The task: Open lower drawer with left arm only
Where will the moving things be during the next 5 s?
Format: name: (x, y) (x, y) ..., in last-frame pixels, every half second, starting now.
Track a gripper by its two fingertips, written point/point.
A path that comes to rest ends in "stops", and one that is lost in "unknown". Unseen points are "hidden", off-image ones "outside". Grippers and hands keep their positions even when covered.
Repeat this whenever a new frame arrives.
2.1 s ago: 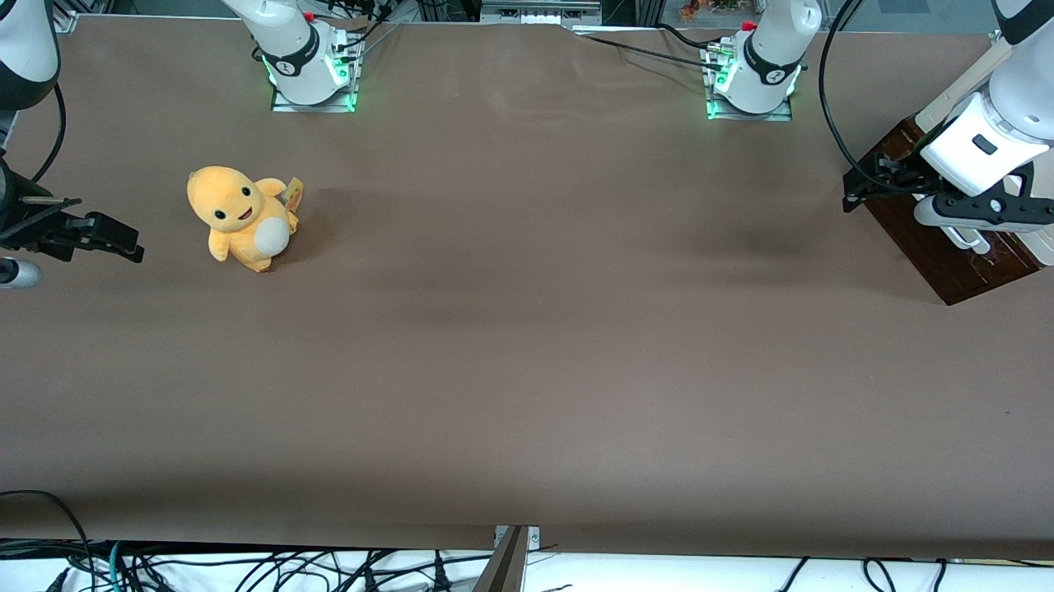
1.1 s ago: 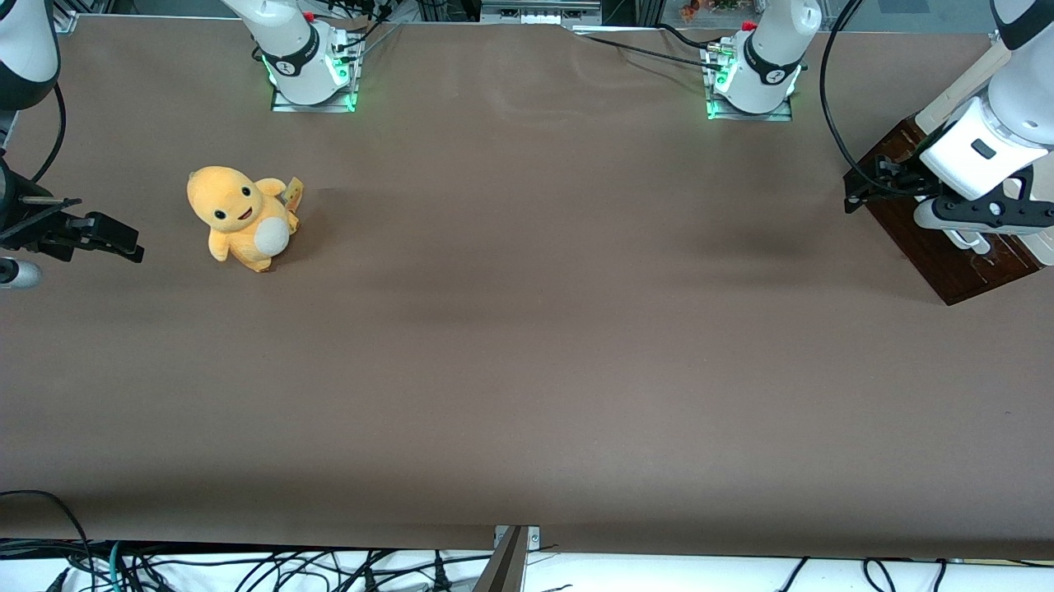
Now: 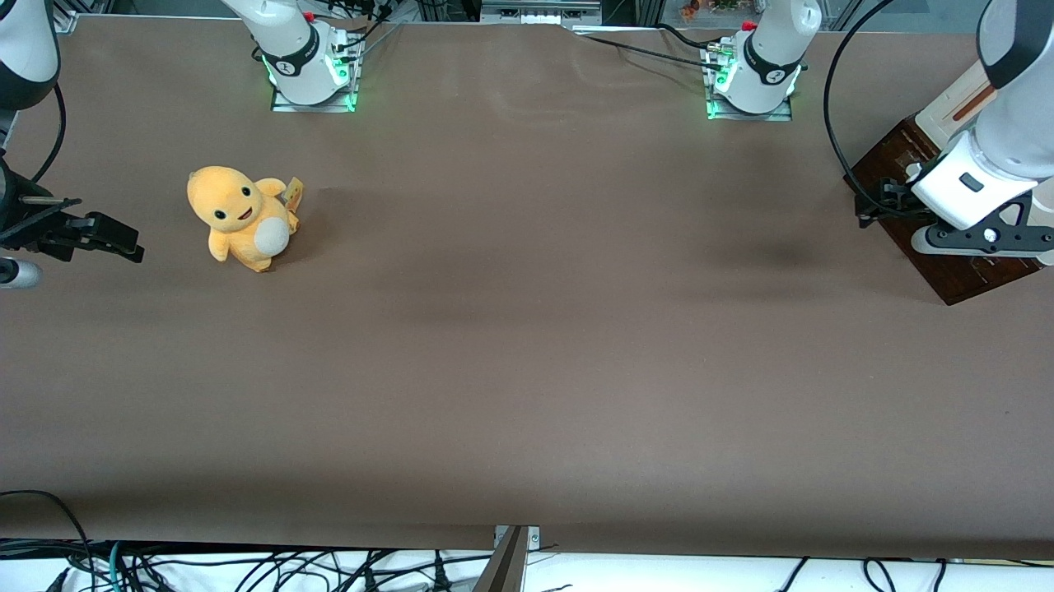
dark wooden drawer with metal handle: (983, 204) (983, 204) (983, 204) (983, 204) (983, 204) (983, 204) (983, 204) (983, 204) (978, 206) (966, 211) (958, 214)
gripper: (861, 222)/(929, 224) (885, 222)/(957, 211) (860, 232)/(916, 214) (868, 225)/(903, 203) (915, 221)/(947, 201) (923, 213)/(941, 202) (930, 208)/(943, 200) (936, 205)/(943, 200) (931, 208)/(938, 204) (914, 218)/(921, 214) (909, 221)/(915, 217)

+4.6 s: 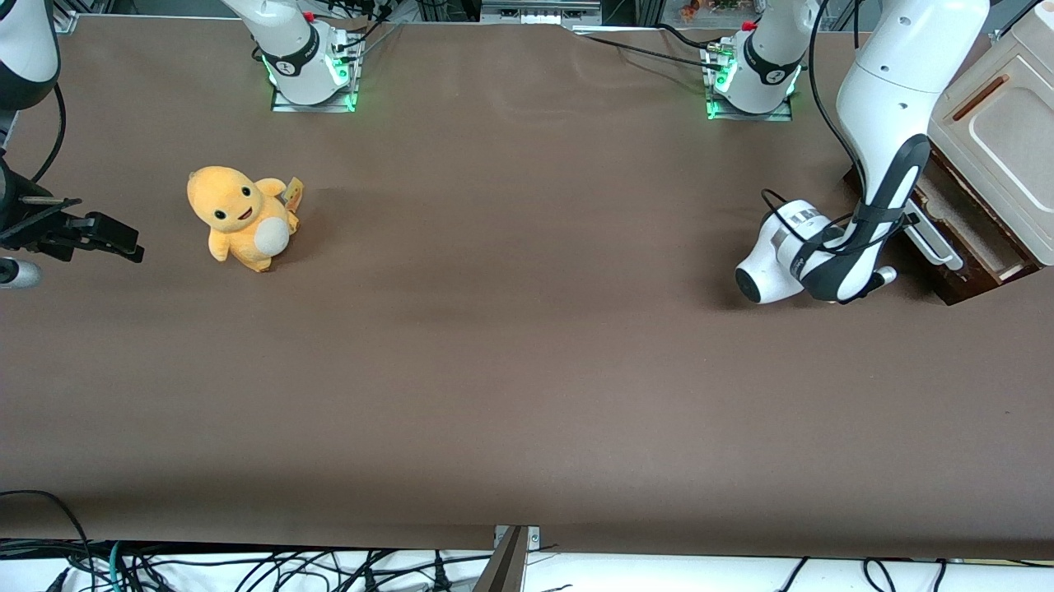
gripper: (911, 219)/(917, 215) (907, 221)/(914, 217) (899, 221)/(906, 217) (895, 223)/(902, 219) (891, 225)/(897, 221) (889, 226)/(895, 222) (880, 224)/(889, 219) (840, 230)/(873, 211) (785, 238)/(826, 215) (778, 239)/(833, 221) (791, 208)/(856, 199)

